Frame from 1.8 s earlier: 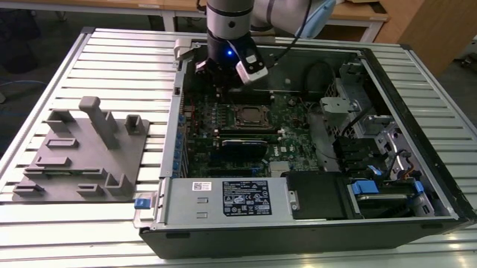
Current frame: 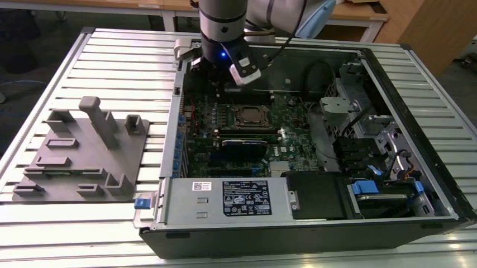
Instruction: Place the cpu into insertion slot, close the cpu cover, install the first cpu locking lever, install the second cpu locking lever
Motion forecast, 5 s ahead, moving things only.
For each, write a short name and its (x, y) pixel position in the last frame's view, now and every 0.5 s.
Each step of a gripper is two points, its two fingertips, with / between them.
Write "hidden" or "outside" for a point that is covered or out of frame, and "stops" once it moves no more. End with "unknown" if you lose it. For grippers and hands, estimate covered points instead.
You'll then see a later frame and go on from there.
metal cpu locking lever: (228, 95) (231, 94) (235, 94) (238, 93) (241, 93) (244, 95) (246, 97) stops
gripper: (221, 92)/(221, 92) (221, 92)/(221, 92) (225, 92)/(225, 92) (232, 92)/(231, 92) (238, 92)/(238, 92) (241, 92)/(241, 92) (243, 93)/(242, 93) (246, 93)/(246, 93) stops

